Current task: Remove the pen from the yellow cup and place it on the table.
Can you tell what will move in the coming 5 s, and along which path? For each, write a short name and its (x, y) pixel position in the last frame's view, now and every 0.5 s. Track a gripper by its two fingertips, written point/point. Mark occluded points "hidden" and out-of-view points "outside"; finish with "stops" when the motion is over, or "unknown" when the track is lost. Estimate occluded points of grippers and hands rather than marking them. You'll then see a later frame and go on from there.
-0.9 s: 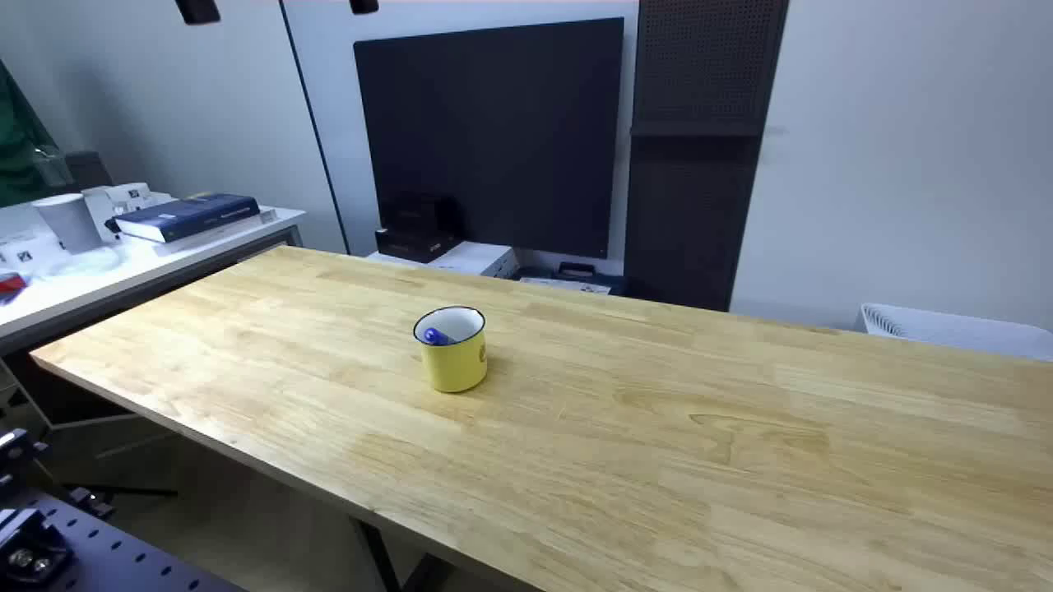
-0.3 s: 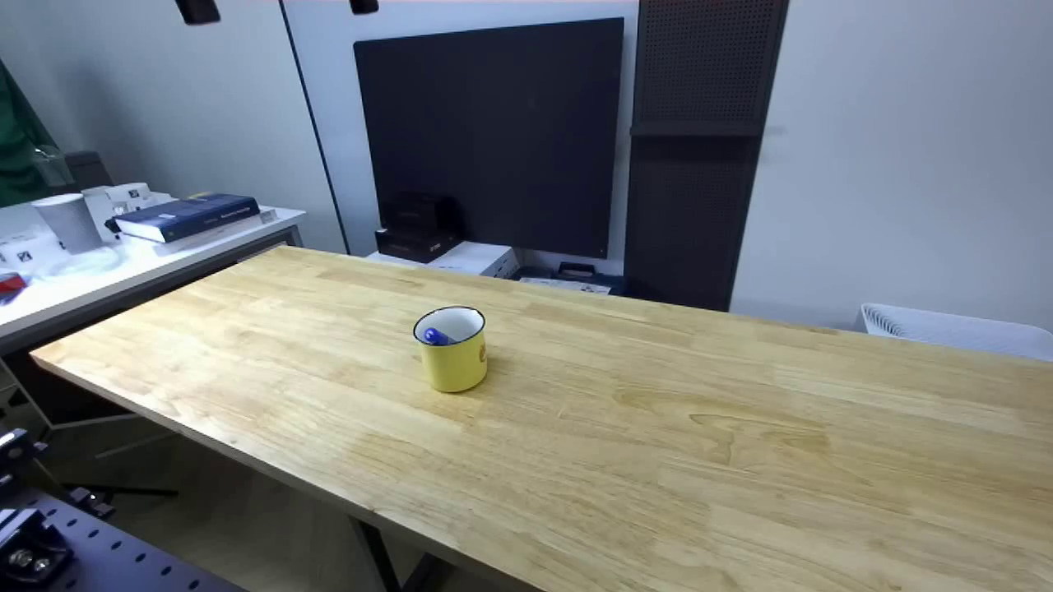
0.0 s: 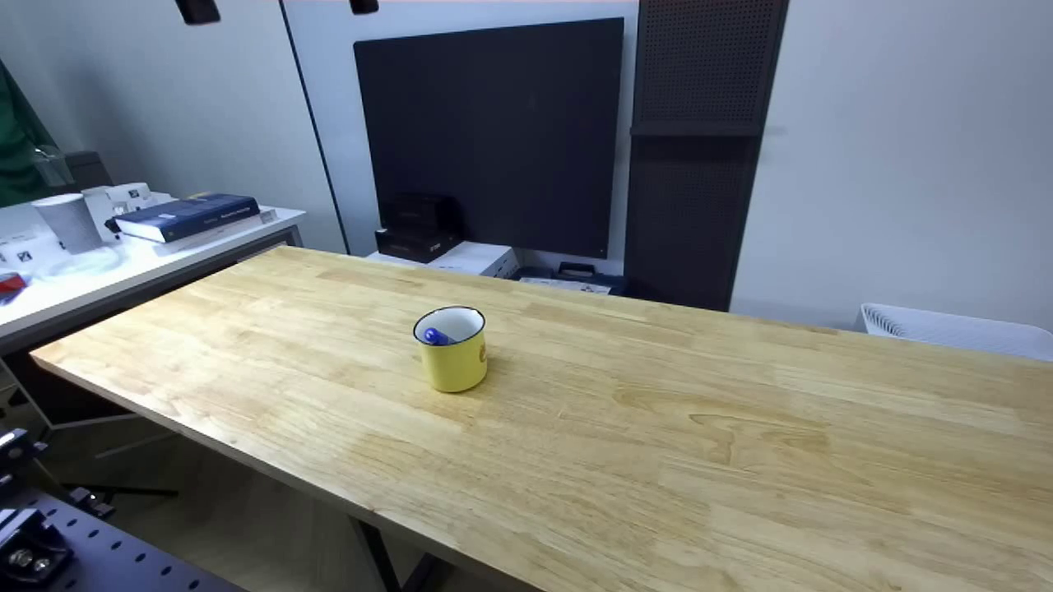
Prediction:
blue and gray marker pen: (451, 350) (451, 350) (451, 350) (451, 350) (451, 350) (451, 350) (451, 350) (447, 349) (445, 343) (445, 336) (440, 331)
gripper: (365, 3)/(216, 14) (467, 29)/(345, 48) (506, 176)/(416, 188) (489, 229)/(411, 241) (496, 233)/(425, 243) (493, 286)/(431, 291) (454, 332)/(395, 333) (444, 335)/(404, 334) (435, 327)/(420, 326) stops

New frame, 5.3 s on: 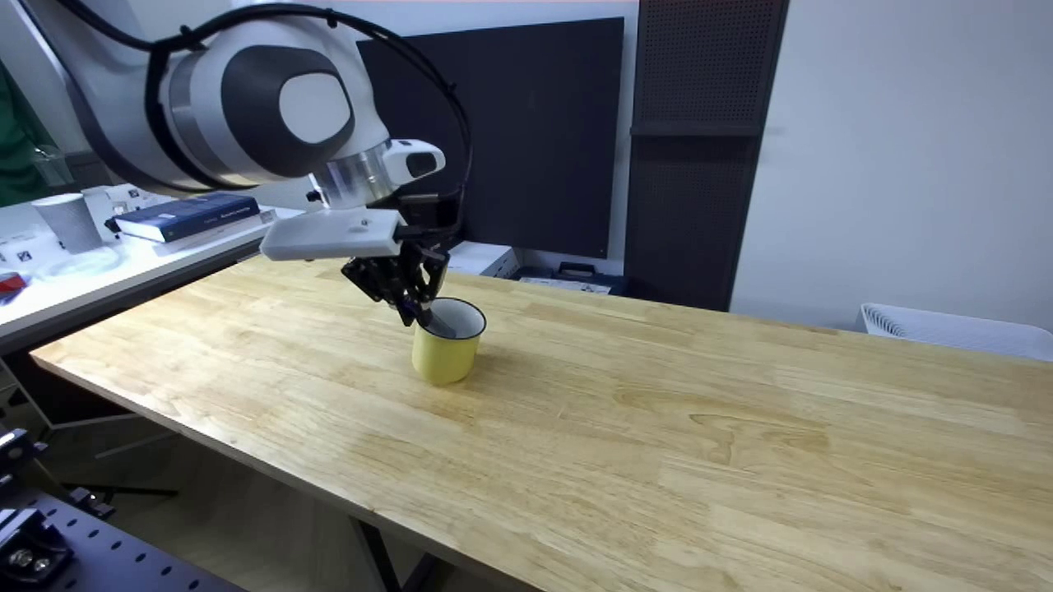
blue and gray marker pen: (436, 329) (422, 320) (408, 316) (430, 264) (456, 163) (541, 117) (541, 248) (554, 306) (530, 350) (498, 363) (495, 363)
gripper: (427, 320)/(413, 320) (419, 304)/(405, 305) (408, 301)/(394, 302) (430, 255)/(416, 258) (457, 151)/(442, 157) (549, 100)/(532, 110) (546, 218)/(528, 222) (559, 283)/(543, 284) (530, 336)/(516, 336) (495, 356)/(481, 353) (500, 340)/(475, 335)

